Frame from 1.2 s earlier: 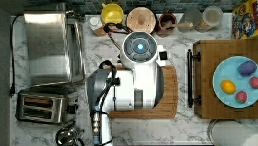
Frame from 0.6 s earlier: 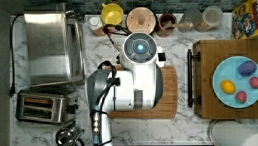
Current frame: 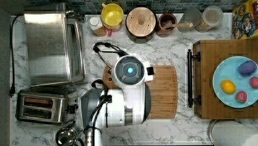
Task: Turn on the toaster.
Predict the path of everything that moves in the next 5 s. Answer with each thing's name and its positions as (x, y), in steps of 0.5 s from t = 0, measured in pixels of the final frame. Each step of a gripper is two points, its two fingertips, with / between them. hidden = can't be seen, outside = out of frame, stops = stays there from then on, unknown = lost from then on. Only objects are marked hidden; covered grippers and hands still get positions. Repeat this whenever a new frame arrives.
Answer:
gripper: (124, 80)/(121, 78) (105, 92)/(102, 91) (91, 104)/(88, 103) (86, 112)/(82, 112) (71, 114)/(68, 115) (70, 113)/(66, 113) (72, 111)/(68, 110) (73, 112)/(69, 111) (74, 111)/(70, 110) (74, 110)/(71, 110) (76, 108)/(73, 107)

